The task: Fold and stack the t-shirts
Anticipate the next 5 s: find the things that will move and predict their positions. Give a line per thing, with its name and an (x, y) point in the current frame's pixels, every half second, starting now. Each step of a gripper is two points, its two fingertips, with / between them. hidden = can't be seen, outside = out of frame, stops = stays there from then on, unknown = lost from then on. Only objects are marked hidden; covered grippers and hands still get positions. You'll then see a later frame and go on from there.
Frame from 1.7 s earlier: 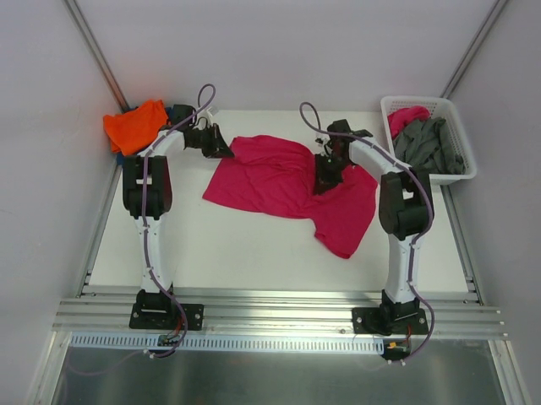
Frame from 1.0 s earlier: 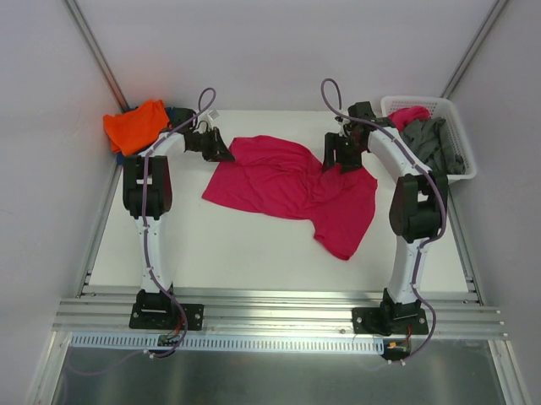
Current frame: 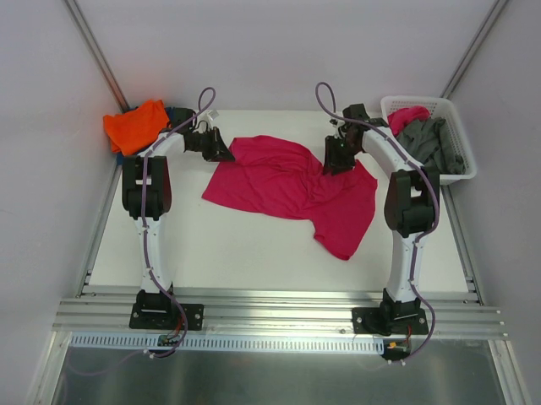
magenta t-shirt: (296, 189) (296, 188) (296, 186) (296, 173) (295, 161) (293, 195) (303, 215) (294, 178) (295, 192) (294, 201) (289, 202)
robot's left gripper: (235, 159)/(236, 159) (235, 159)/(236, 159) (223, 137)/(224, 137) (178, 116)/(179, 116) (154, 97)/(154, 97) (156, 123)/(157, 124) (151, 123)/(152, 123) (158, 115)/(158, 115) (180, 147)/(180, 147) (197, 167)/(197, 167) (195, 198)/(208, 193)
robot's right gripper: (324, 174)/(331, 174) (320, 182)/(320, 182) (353, 150)/(353, 150) (383, 125)/(383, 125) (423, 120)/(423, 120) (443, 153)/(443, 153) (449, 144)/(449, 144) (418, 111)/(418, 111) (386, 166)/(386, 166) (370, 164)/(385, 169) (348, 182)/(360, 187)

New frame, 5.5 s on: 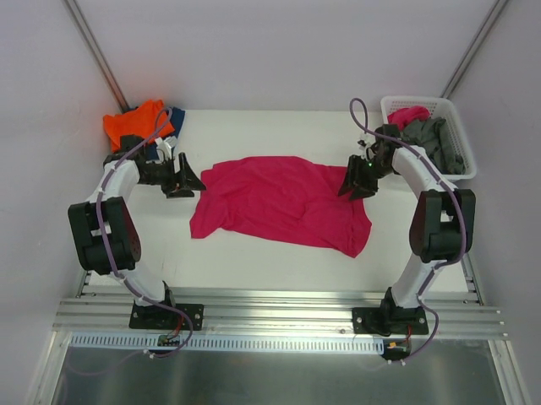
robot's left gripper: (195, 193)/(206, 187) (193, 183)/(203, 177) (190, 182)/(200, 175) (190, 180)/(200, 173) (190, 180)/(200, 173) (191, 181)/(200, 173) (191, 182)/(201, 174) (196, 189)/(202, 183) (195, 193)/(200, 186) (197, 198)/(201, 192) (198, 198)/(201, 193)
robot's right gripper: (339, 195)/(349, 199) (342, 203)/(349, 205) (345, 209)/(353, 212) (347, 208)/(354, 211) (345, 207)/(348, 208) stops

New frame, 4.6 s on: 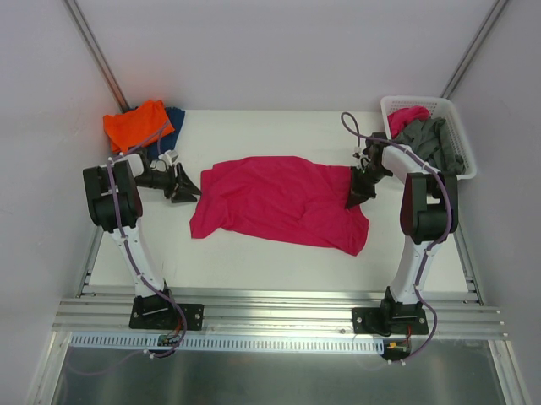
magenta t-shirt: (284, 202) (284, 202) (284, 202) (283, 201) (280, 199) (285, 186) (287, 164) (300, 173) (314, 209) (286, 165) (283, 133)
robot's left gripper: (197, 198)/(201, 192) (198, 198)/(201, 193) (205, 199)/(206, 197) (206, 197)/(206, 197) (197, 189)/(197, 189) (191, 170)/(192, 170) (187, 126)/(188, 126) (164, 106)/(165, 106) (144, 142)/(145, 143) (141, 79)/(142, 79) (139, 38)/(140, 38)
robot's right gripper: (346, 207)/(346, 207) (346, 206)/(346, 206) (347, 206)/(347, 206) (347, 205)/(347, 205) (348, 198)/(348, 198) (369, 152)/(369, 152) (387, 124)/(387, 124) (432, 122)/(432, 122) (488, 138)/(488, 138) (468, 52)/(468, 52) (445, 47)/(445, 47)

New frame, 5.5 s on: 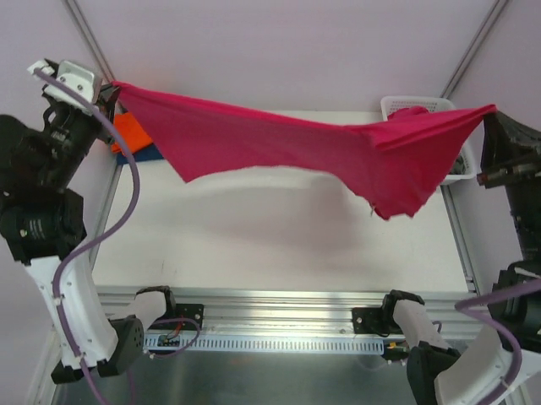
magenta t-shirt: (303, 144) (287, 174) (272, 195) stops
robot's left gripper: (115, 82)/(117, 82) (135, 99)/(136, 99) (175, 140)/(175, 140) (190, 138)/(191, 138) (192, 156)/(192, 156) (190, 155)/(191, 155) (186, 155)/(187, 155) (181, 157)/(193, 160) (175, 138)/(199, 143) (191, 149)/(213, 151) (203, 160)/(224, 160)
robot's right gripper: (491, 105)/(491, 105) (462, 94)/(462, 94) (372, 118)/(372, 118) (343, 139)/(343, 139) (346, 148)/(346, 148) (348, 153)/(348, 153) (347, 162)/(347, 162) (346, 169)/(347, 169) (338, 158)/(350, 158) (326, 166)/(337, 167) (323, 159)/(334, 159)

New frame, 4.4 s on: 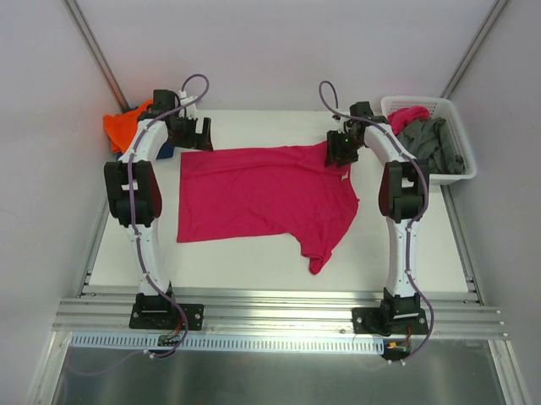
robot's left gripper: (190, 147)/(212, 150) (201, 160)/(222, 160) (207, 160)/(228, 161) (207, 159)/(228, 160) stops
robot's right gripper: (326, 165)/(337, 165) (323, 159)/(334, 159) (322, 163)/(329, 163) (325, 167)/(325, 167) (323, 167)/(325, 167) (310, 173)/(316, 173) (307, 165)/(313, 165) (310, 169)/(310, 169) (287, 188)/(289, 188) (299, 176)/(304, 175) (308, 170)/(314, 169)

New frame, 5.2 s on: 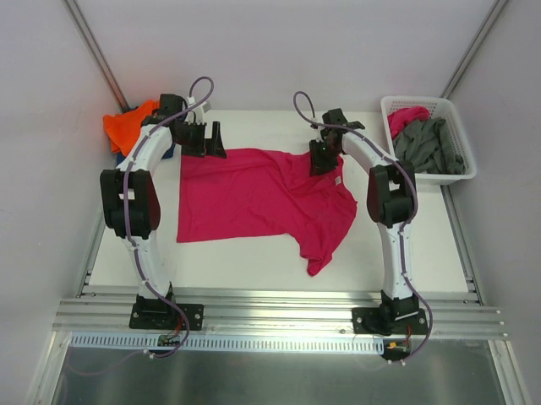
robot's left gripper: (205, 156)/(227, 156) (206, 155)/(228, 155) (208, 155)/(229, 155) (214, 175)/(233, 170) (214, 176)/(233, 170) (213, 181)/(232, 175) (206, 156)/(225, 151) (209, 166)/(227, 160) stops
robot's right gripper: (312, 176)/(317, 175) (317, 193)/(322, 193) (315, 183)/(320, 182) (324, 167)/(331, 167) (332, 163)/(341, 165) (334, 150)/(344, 152) (331, 150)/(339, 152) (315, 154)/(325, 156) (338, 155)/(348, 157) (330, 143)/(341, 145) (318, 151)/(329, 154)

